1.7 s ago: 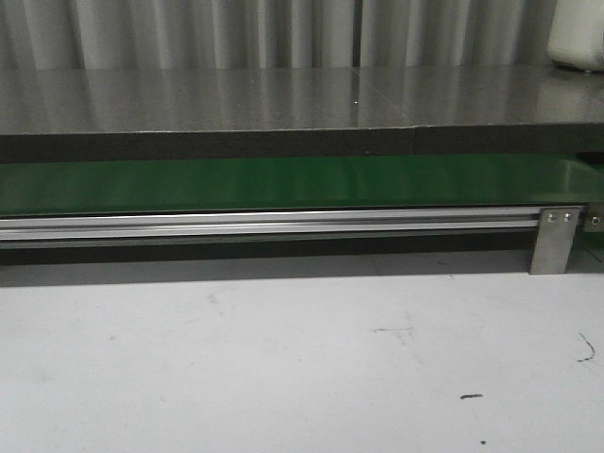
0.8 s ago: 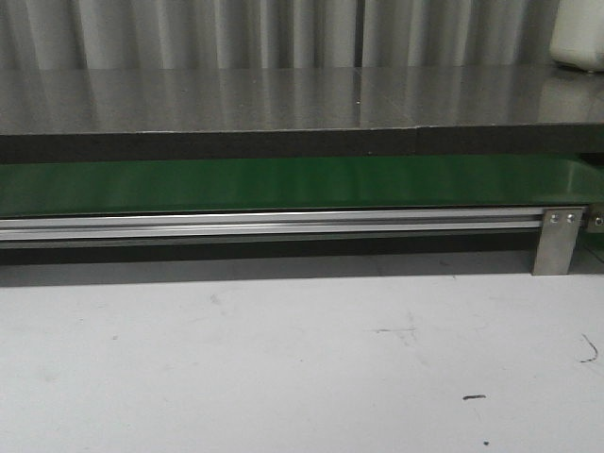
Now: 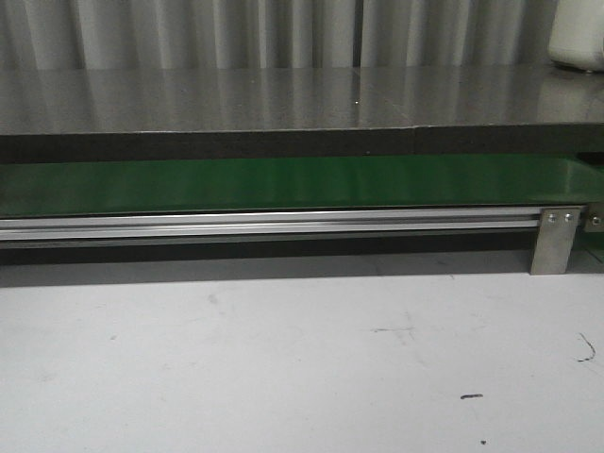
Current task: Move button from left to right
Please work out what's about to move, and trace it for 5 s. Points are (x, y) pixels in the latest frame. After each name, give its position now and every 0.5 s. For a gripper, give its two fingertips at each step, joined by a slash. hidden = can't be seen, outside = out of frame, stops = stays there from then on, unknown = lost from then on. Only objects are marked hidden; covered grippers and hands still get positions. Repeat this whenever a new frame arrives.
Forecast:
black push button with orange cap: hidden hidden (3, 169) (31, 174) (67, 175) (110, 174) (155, 173) (199, 172) (245, 171) (289, 170) (332, 169)

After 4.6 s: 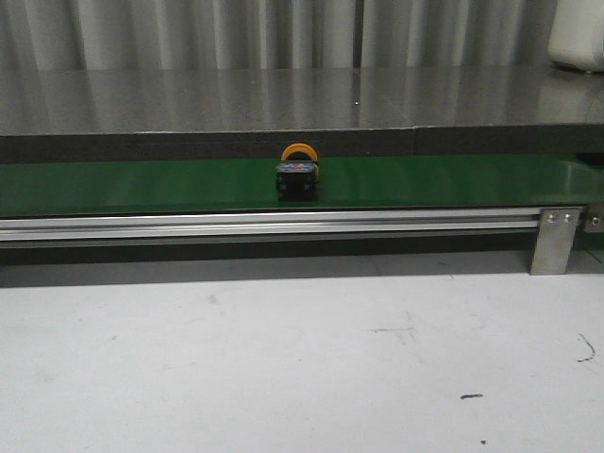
black push button with orange cap: (298, 170) (341, 169) (384, 168) (426, 166) (470, 165) (485, 168) hidden hidden hidden hidden hidden
right gripper: outside outside outside (513, 106)/(599, 98) (456, 140)/(533, 140) (460, 172)/(501, 169) outside outside outside outside outside

